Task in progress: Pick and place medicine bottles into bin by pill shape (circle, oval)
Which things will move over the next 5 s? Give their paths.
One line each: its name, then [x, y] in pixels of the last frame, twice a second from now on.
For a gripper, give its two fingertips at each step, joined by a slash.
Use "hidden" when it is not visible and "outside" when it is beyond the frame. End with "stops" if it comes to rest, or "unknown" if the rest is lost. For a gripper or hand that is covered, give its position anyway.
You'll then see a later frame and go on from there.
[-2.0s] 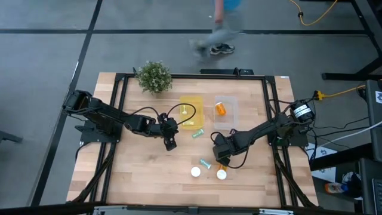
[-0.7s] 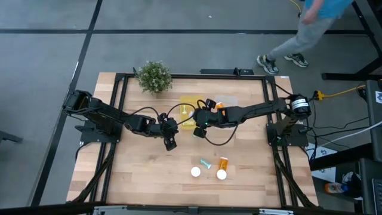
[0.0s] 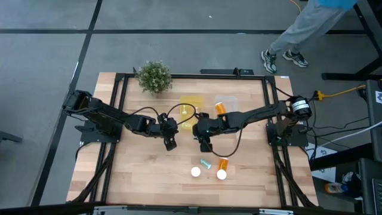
robot's right gripper: [194, 139]/[194, 132] [196, 141]/[196, 135] [196, 139]/[196, 133] [197, 143]/[197, 136] [201, 146]/[200, 140] [201, 143]/[201, 140] [194, 136]/[194, 132] [192, 121]/[193, 117] [197, 123]/[198, 116] [209, 144]/[210, 137] [210, 155]/[211, 148]

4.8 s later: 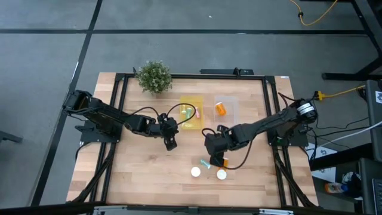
light blue plastic bolt: [205, 164] hidden hidden hidden hidden hidden hidden hidden [194, 121] stops
robot's right gripper: [211, 151]/[213, 145] [206, 158]/[208, 152] [208, 165]/[210, 158] [205, 168]/[207, 161] [204, 164]/[206, 157] [203, 154]/[205, 151] [198, 129]/[200, 126] [195, 119]/[199, 114] [212, 124]/[216, 118] [231, 141]/[236, 136] [228, 165]/[233, 160]

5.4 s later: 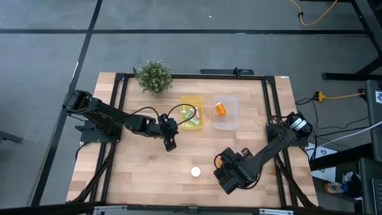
white-capped medicine bottle: [196, 171] [196, 171] [196, 171] [196, 171] [196, 171] [196, 171] [196, 171] [196, 171] [197, 169] [206, 159] [209, 153]
robot's left gripper: [178, 133]/[178, 133] [178, 133]/[178, 133] [178, 133]/[178, 133] [178, 133]/[179, 133] [181, 135]/[181, 136] [183, 159]/[183, 159] [185, 177]/[185, 177] [191, 184]/[191, 184] [195, 177]/[195, 177] [203, 165]/[203, 165] [205, 161]/[205, 161]
robot's right gripper: [225, 163]/[231, 159] [234, 147]/[240, 142] [236, 141]/[241, 136] [228, 163]/[232, 159] [234, 172]/[237, 168] [234, 173]/[237, 168] [236, 172]/[239, 167] [235, 171]/[238, 166] stops

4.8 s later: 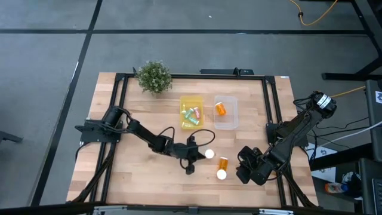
white-capped medicine bottle: [209, 153] [209, 153] [209, 153] [209, 153] [209, 153] [209, 152] [209, 152] [209, 152] [210, 148] [214, 140] [214, 139]
white-capped medicine bottle: [221, 174] [221, 174] [221, 174] [218, 172] [212, 166] [209, 161] [208, 162] [207, 162] [210, 158] [214, 149] [215, 147]
orange medicine bottle: [223, 164] [223, 164] [223, 164] [222, 162] [222, 158] [223, 152] [223, 151] [224, 149] stops
robot's left gripper: [205, 158]/[205, 158] [201, 172]/[201, 173] [200, 175]/[200, 175] [200, 174]/[200, 174] [200, 174]/[200, 174] [200, 174]/[200, 174] [200, 174]/[200, 174] [207, 172]/[207, 172] [208, 166]/[208, 166] [211, 152]/[211, 153] [204, 162]/[204, 162]
robot's right gripper: [236, 169]/[240, 164] [234, 176]/[236, 171] [226, 192]/[227, 186] [219, 184]/[221, 178] [213, 172]/[215, 167] [212, 164]/[215, 159] [211, 161]/[214, 156] [220, 162]/[222, 157] [225, 155]/[227, 150] [225, 154]/[228, 149] [228, 152]/[231, 147]

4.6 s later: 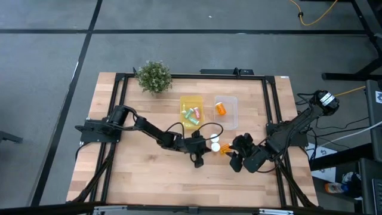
robot's left gripper: [211, 151]/[211, 151] [200, 163]/[200, 163] [185, 157]/[185, 157] [174, 147]/[174, 148] [168, 140]/[168, 140] [167, 135]/[167, 136] [161, 119]/[161, 119] [157, 119]/[157, 119] [153, 123]/[153, 123] stops
robot's right gripper: [226, 153]/[229, 148] [228, 154]/[231, 148] [229, 157]/[232, 151] [227, 153]/[231, 145] [223, 145]/[229, 136] [223, 145]/[229, 136] stops

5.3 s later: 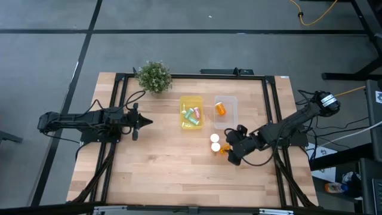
robot's right gripper: [225, 151]/[228, 141] [228, 149]/[229, 137] [226, 152]/[226, 141] [226, 155]/[226, 144] [226, 156]/[226, 145] [226, 155]/[227, 145] [237, 146]/[238, 139] [232, 122]/[236, 116] [228, 114]/[233, 109] [224, 105]/[230, 101] [223, 109]/[228, 105]

